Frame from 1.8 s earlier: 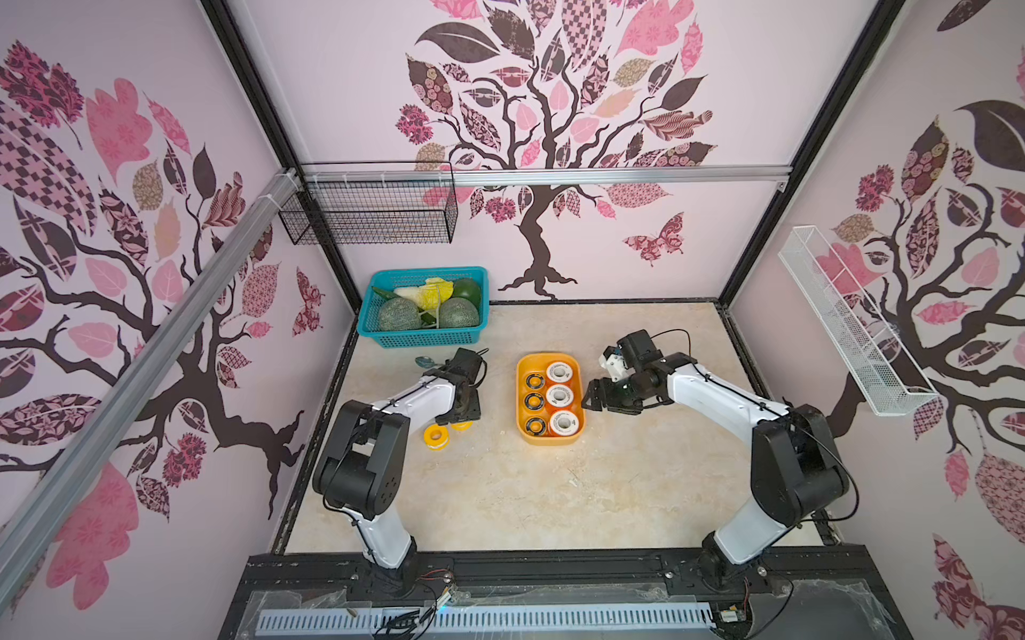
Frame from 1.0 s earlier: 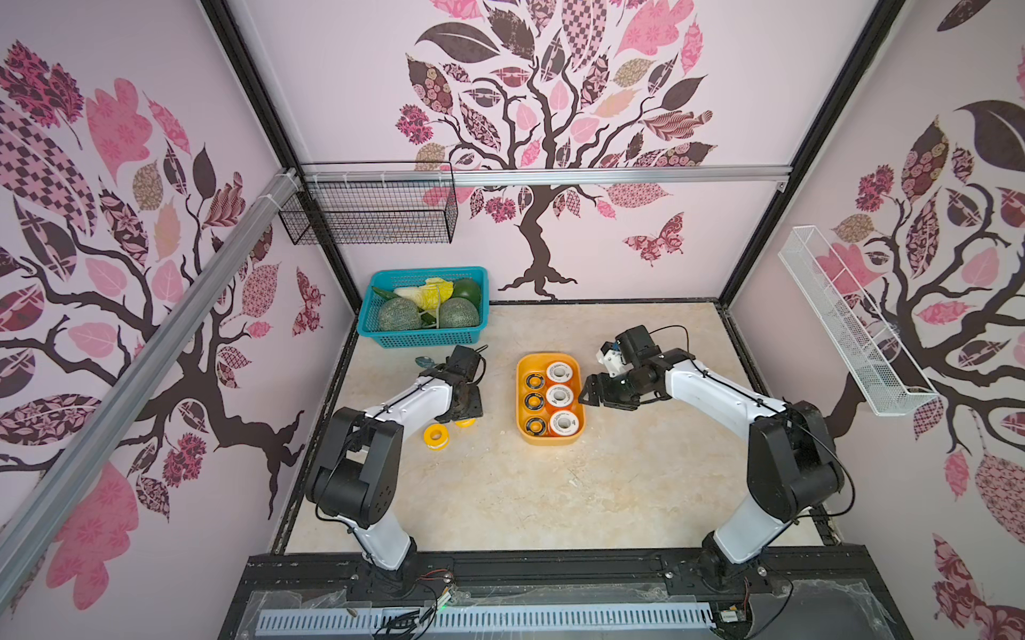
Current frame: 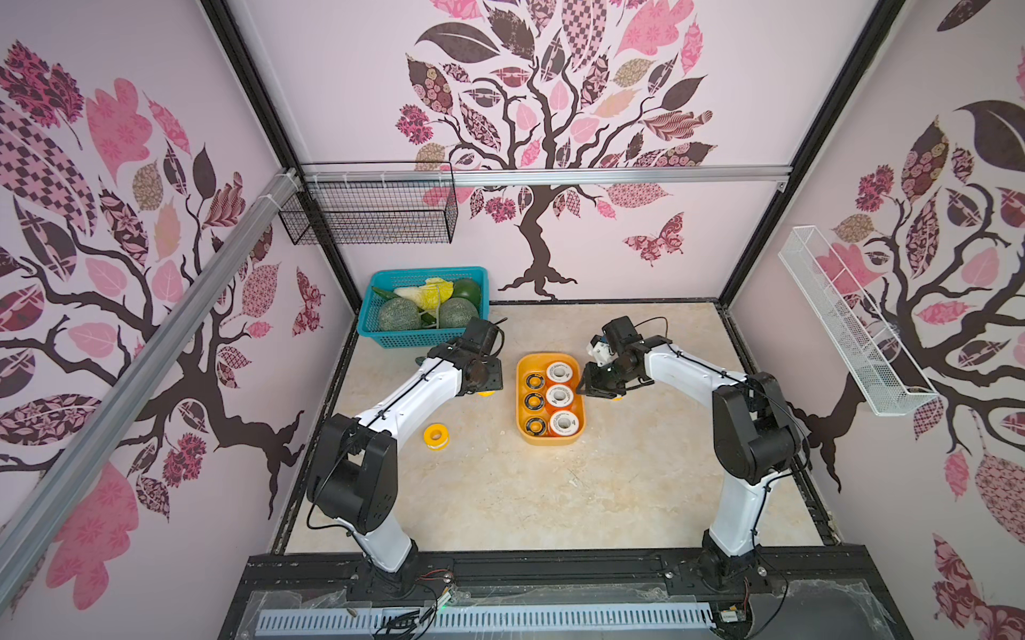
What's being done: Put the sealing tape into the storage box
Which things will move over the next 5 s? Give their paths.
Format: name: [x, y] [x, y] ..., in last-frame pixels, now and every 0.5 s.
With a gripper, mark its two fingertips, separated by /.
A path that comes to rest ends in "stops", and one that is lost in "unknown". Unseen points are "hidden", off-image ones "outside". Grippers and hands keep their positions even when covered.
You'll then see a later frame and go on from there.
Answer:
yellow sealing tape roll: [485, 387] [503, 379] [521, 375] [531, 376] stops
robot's left gripper: [473, 380]/[496, 378] [492, 370]/[515, 370] [513, 364]/[535, 366] [520, 367]/[542, 370] [521, 370]/[542, 374] [520, 367]/[541, 371] [520, 370]/[542, 374] [520, 369]/[543, 374] [520, 368]/[545, 373] [516, 359]/[540, 363] [511, 383]/[526, 385]

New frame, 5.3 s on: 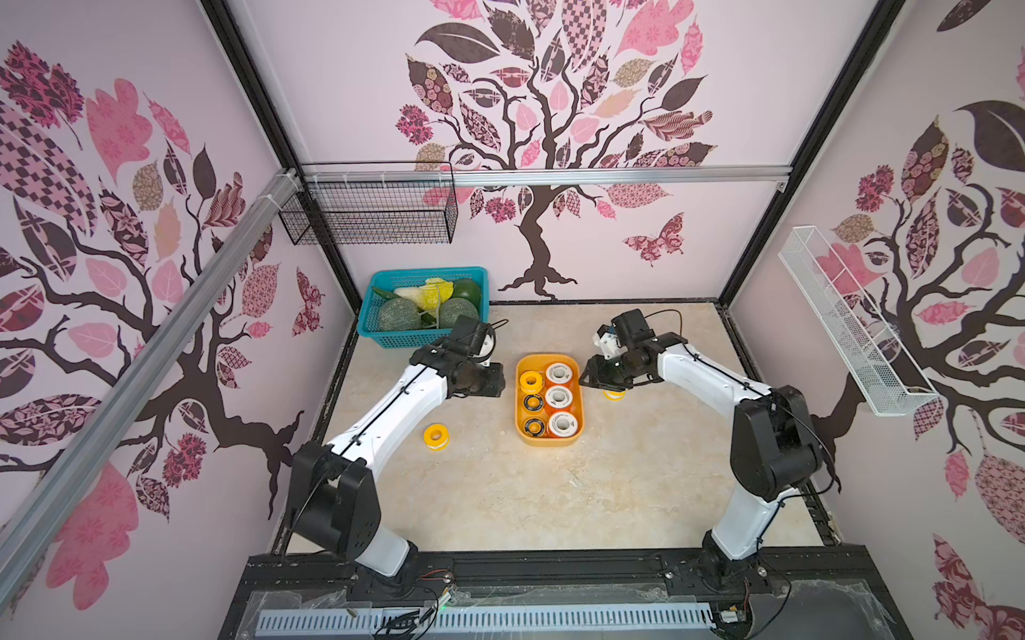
yellow sealing tape roll: [615, 389] [615, 389] [615, 389] [615, 389] [615, 389] [615, 389] [615, 389] [613, 386] [610, 382] [588, 378] [548, 384]
robot's left gripper: [489, 384]/[505, 385] [468, 398]/[484, 396] [465, 396]/[481, 395] [464, 396]/[480, 395] [464, 396]/[480, 395] [464, 397]/[480, 395] [464, 397]/[480, 395] [476, 401]/[493, 399] [500, 411]/[514, 408] [506, 418]/[516, 416] [512, 420]/[517, 419]
robot's right gripper: [580, 382]/[594, 384] [601, 380]/[625, 380] [601, 378]/[629, 377] [601, 384]/[627, 381] [601, 385]/[627, 383] [602, 387]/[627, 386] [604, 387]/[625, 386] [604, 386]/[625, 385] [602, 379]/[623, 379] [577, 375]/[598, 374] [539, 382]/[558, 378]

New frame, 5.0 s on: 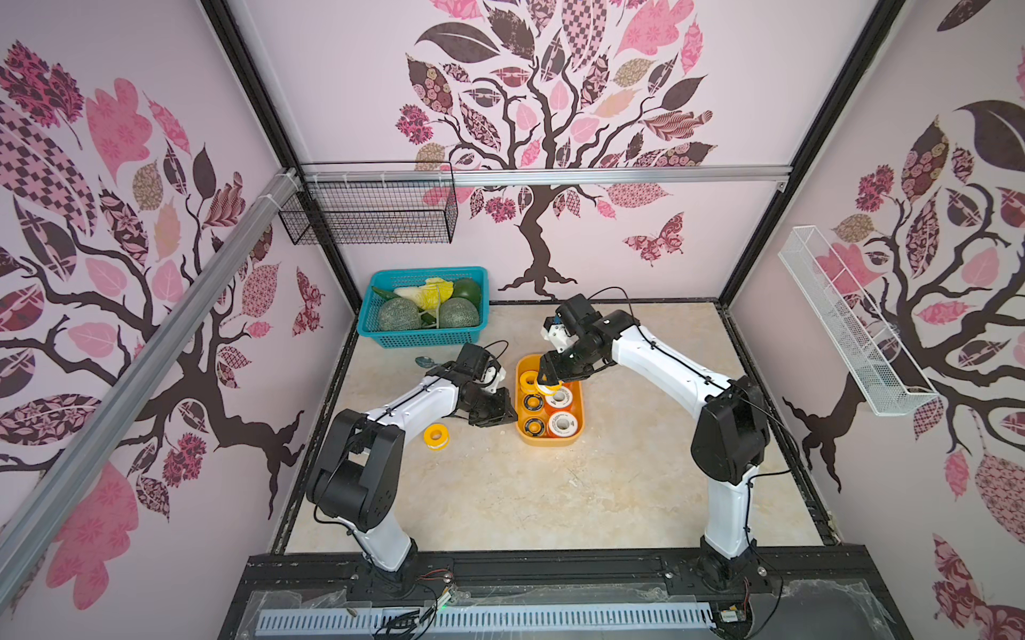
yellow sealing tape roll: [548, 384] [535, 392] [532, 397] stops
robot's right gripper: [539, 382]/[558, 378] [525, 392]/[544, 387] [523, 399]/[542, 393] [520, 398]/[539, 391] [523, 401]/[543, 393] [521, 398]/[542, 390] [521, 398]/[541, 389] [521, 401]/[540, 393] [520, 401]/[541, 392] [520, 401]/[543, 391] [522, 390]/[544, 383]

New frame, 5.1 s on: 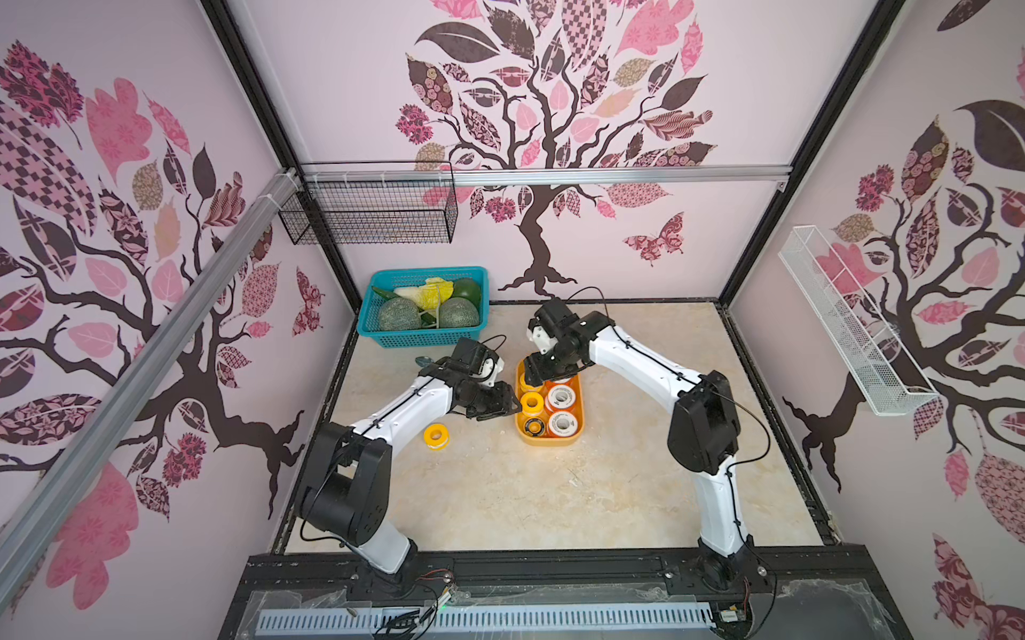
yellow sealing tape roll: [436, 435] [436, 435] [436, 435] [436, 435] [436, 436] [437, 438] [438, 438] [443, 438] [463, 428] [494, 421] [524, 418]
robot's left gripper: [505, 412]/[521, 409] [458, 397]/[484, 393] [420, 427]/[456, 413] [415, 433]/[452, 417] [419, 436]/[453, 421] [422, 441]/[450, 429] [426, 439]/[447, 431] [429, 439]/[451, 431] [450, 425]/[472, 419] [499, 406]/[521, 405] [516, 411]/[538, 412]
robot's right gripper: [527, 381]/[549, 376] [572, 368]/[594, 370] [581, 377]/[602, 381] [580, 378]/[601, 383] [579, 379]/[600, 383] [579, 379]/[601, 383] [579, 380]/[601, 384] [579, 380]/[600, 385] [578, 384]/[594, 388] [579, 387]/[588, 389] [577, 390]/[581, 391]

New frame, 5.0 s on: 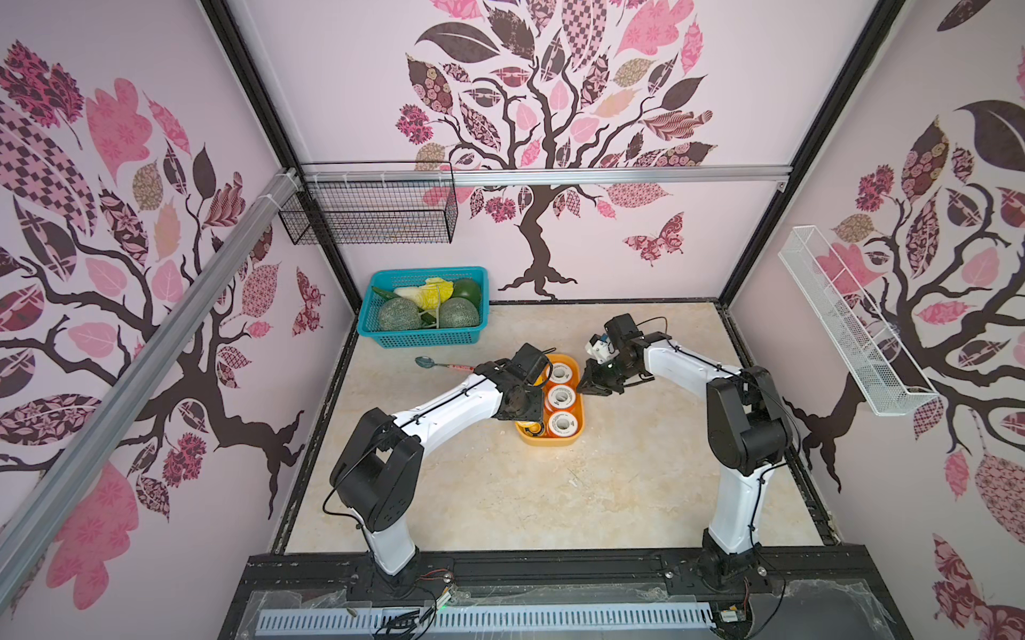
robot's left gripper: [516, 411]/[538, 412] [523, 417]/[545, 419] [523, 420]/[545, 422] [523, 420]/[546, 423] [522, 419]/[547, 423] [522, 418]/[548, 422] [497, 385]/[528, 388] [436, 378]/[474, 376] [379, 390]/[416, 377] [372, 401]/[410, 390] [379, 398]/[418, 387]
robot's right gripper: [577, 390]/[581, 391] [578, 390]/[581, 391] [578, 390]/[581, 391] [578, 390]/[581, 391] [578, 390]/[582, 391] [578, 390]/[582, 391] [576, 383]/[590, 388] [600, 362]/[630, 367] [654, 362]/[695, 372] [683, 378]/[724, 390] [665, 371]/[704, 377]

